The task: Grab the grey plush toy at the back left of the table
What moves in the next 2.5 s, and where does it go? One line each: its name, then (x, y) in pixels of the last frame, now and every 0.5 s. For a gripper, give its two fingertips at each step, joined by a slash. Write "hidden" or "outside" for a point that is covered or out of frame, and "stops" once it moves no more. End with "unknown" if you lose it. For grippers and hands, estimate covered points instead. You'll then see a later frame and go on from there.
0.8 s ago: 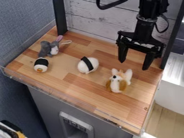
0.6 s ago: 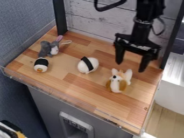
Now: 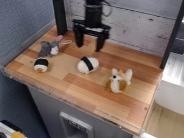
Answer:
black robot gripper: (80, 47)/(98, 51) (56, 39)/(71, 42) (49, 36)/(63, 40) (47, 37)/(61, 40) (46, 47)/(60, 51) (49, 47)/(57, 50)

